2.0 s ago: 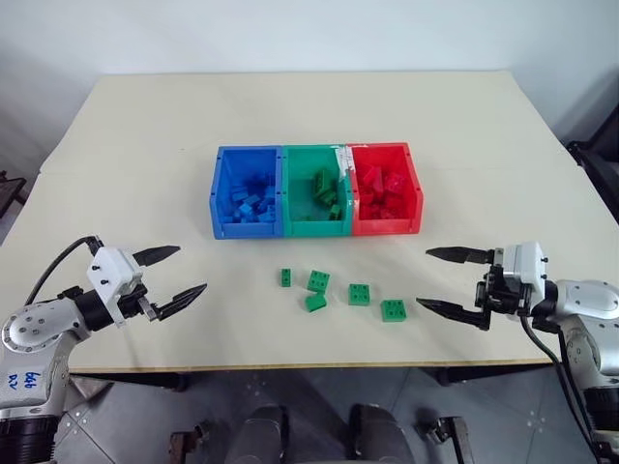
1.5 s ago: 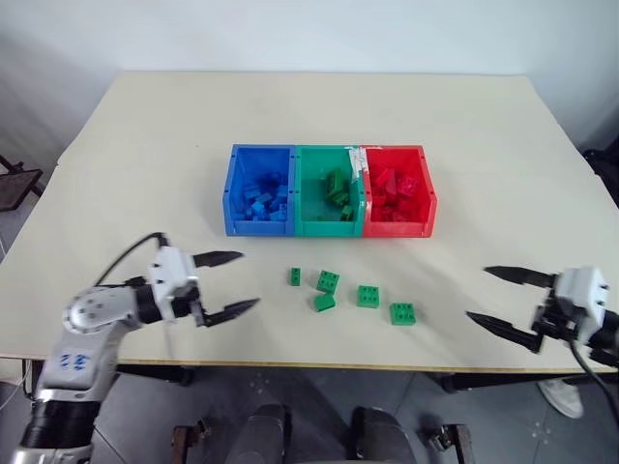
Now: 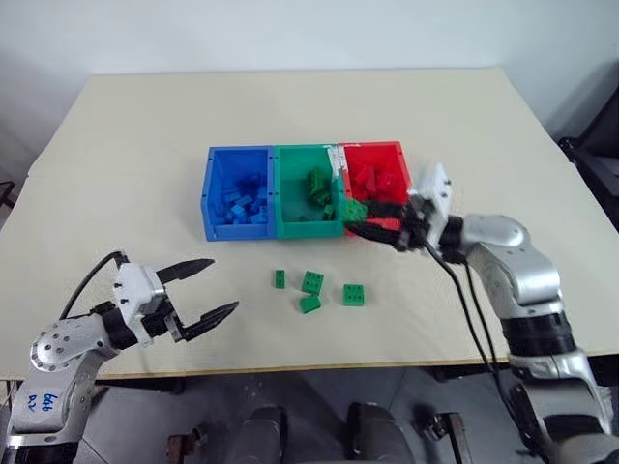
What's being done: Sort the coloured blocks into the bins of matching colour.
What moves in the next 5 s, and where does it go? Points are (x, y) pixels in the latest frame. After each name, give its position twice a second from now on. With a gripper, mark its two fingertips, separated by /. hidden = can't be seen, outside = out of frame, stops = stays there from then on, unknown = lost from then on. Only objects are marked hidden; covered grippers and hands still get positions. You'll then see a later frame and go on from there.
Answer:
green square block: (354, 211) (307, 207) (312, 211) (306, 211) (313, 210) (308, 210) (304, 211) (306, 211) (308, 212) (313, 213) (307, 212)
green square block: (353, 295) (349, 296) (354, 296) (349, 294) (354, 294) (335, 246) (309, 181) (306, 188) (302, 194) (306, 197) (299, 197)
left gripper: (215, 261)/(239, 302) (185, 253)/(218, 287) (232, 251)/(255, 293) (253, 257)/(266, 302) (222, 272)/(240, 316) (206, 273)/(230, 312) (204, 263)/(231, 299) (217, 263)/(240, 302) (230, 264)/(249, 305) (209, 278)/(230, 318) (203, 284)/(229, 324)
right gripper: (355, 204)/(343, 224) (311, 163)/(291, 187) (392, 237)/(379, 281) (434, 279)/(425, 324) (361, 271)/(357, 306) (335, 237)/(326, 257) (325, 181)/(309, 200) (350, 205)/(337, 234) (376, 229)/(364, 268) (326, 250)/(317, 289) (307, 258)/(292, 293)

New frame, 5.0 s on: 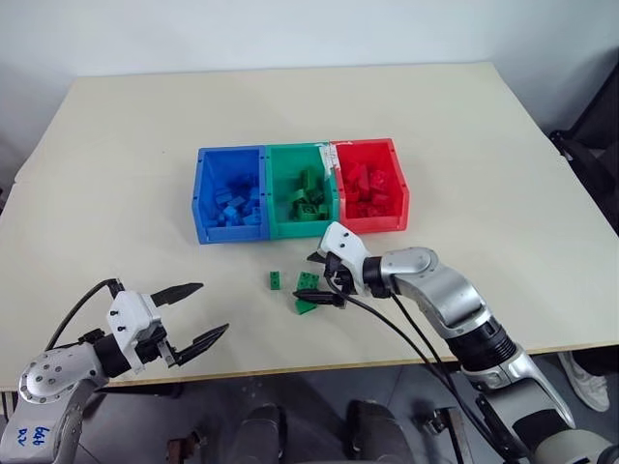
green square block: (299, 197) (300, 197) (287, 197) stops
green square block: (308, 283) (312, 275) (307, 204) (313, 189) stops
small green block: (306, 304) (307, 304) (303, 305) (305, 305) (307, 304) (308, 304) (308, 313) (301, 185) (285, 207) stops
left gripper: (203, 284)/(229, 324) (201, 279)/(227, 318) (176, 268)/(209, 301) (182, 264)/(215, 297) (218, 269)/(241, 309) (206, 281)/(230, 319) (181, 288)/(212, 325) (179, 277)/(212, 311) (173, 280)/(206, 310) (164, 281)/(195, 313) (252, 274)/(267, 313)
right gripper: (307, 258)/(292, 293) (309, 264)/(301, 282) (308, 192)/(290, 213) (331, 174)/(308, 209) (401, 265)/(397, 309) (324, 275)/(329, 322) (309, 305)/(311, 324) (309, 184)/(296, 200) (330, 194)/(317, 234) (386, 249)/(383, 296) (404, 267)/(400, 315)

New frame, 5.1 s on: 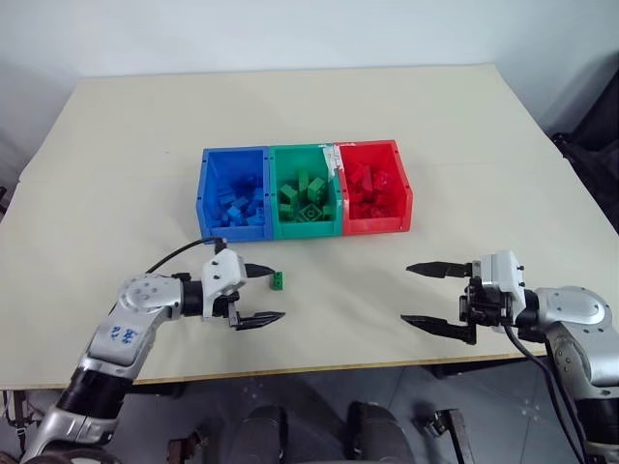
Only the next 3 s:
narrow green block: (277, 280) (294, 254) (294, 251) (296, 251) (296, 256) (299, 227) (303, 197)
left gripper: (275, 272)/(285, 313) (284, 262)/(289, 301) (291, 248)/(305, 281) (290, 243)/(311, 265) (293, 252)/(303, 263) (302, 206)/(320, 227) (311, 160)/(338, 190)
right gripper: (405, 268)/(400, 316) (406, 272)/(397, 319) (402, 266)/(393, 314) (398, 266)/(389, 313) (398, 266)/(389, 313) (425, 244)/(403, 286) (453, 222)/(417, 258)

